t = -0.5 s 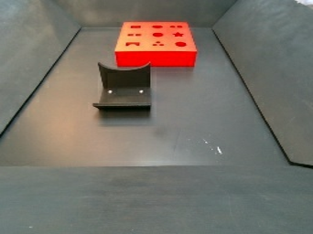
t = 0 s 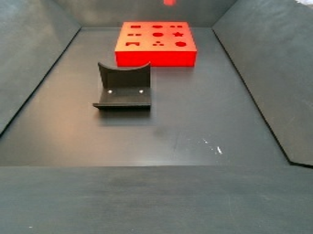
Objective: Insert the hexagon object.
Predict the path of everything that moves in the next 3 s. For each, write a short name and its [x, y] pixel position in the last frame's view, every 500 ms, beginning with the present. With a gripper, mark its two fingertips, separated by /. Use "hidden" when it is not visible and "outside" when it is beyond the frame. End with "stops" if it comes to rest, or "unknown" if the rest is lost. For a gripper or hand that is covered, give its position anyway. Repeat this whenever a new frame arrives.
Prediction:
red hexagonal peg: [170, 2] [173, 11] [176, 17] [182, 21] [184, 22] [181, 26] [181, 29]
robot gripper: outside outside outside [177, 1]/[191, 2] [178, 3]/[193, 4] [174, 13]/[189, 14] [174, 20]/[189, 21]

